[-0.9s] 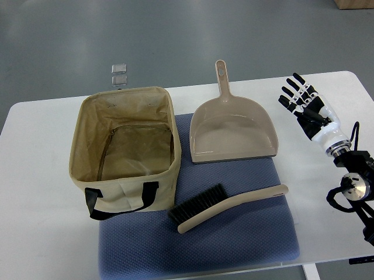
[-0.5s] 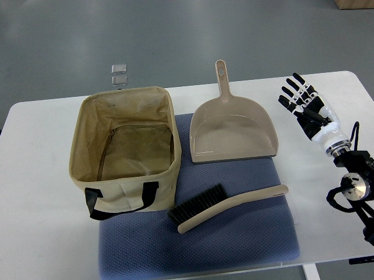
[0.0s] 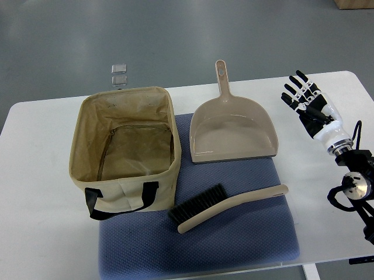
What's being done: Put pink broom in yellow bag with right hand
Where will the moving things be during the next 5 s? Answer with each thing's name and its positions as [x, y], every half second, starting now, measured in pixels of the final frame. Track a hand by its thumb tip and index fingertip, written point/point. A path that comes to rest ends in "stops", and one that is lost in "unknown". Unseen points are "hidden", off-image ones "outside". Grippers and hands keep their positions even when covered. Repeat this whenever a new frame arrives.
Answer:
pinkish-beige hand broom with black bristles: [223, 206] [223, 206] [223, 206] [223, 206] [223, 206] [223, 206] [223, 206] [223, 206] [223, 206] [222, 198] [219, 149]
white and black five-fingered robot hand: [302, 107]/[297, 71] [303, 105]/[298, 69] [301, 106]/[293, 67] [278, 115]/[273, 72] [251, 153]/[231, 102] [253, 201]/[214, 163] [252, 213]/[222, 188] [255, 206]/[226, 190] [257, 203]/[236, 191] [254, 182]/[240, 174] [255, 132]/[244, 124]

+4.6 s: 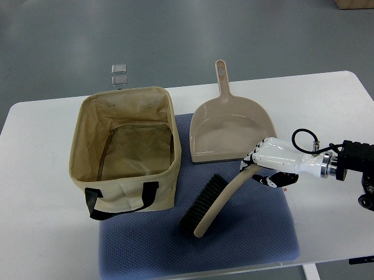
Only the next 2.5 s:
pinkish-beige hand broom with black bristles: [221, 196] [219, 137] [216, 78] [160, 102] [135, 135] [129, 143]
white and black five-fingered robot hand: [253, 177]/[241, 169] [255, 121]/[244, 112] [258, 65]/[248, 55] [204, 79]/[187, 63] [204, 97]/[175, 49] [234, 64]/[237, 4]

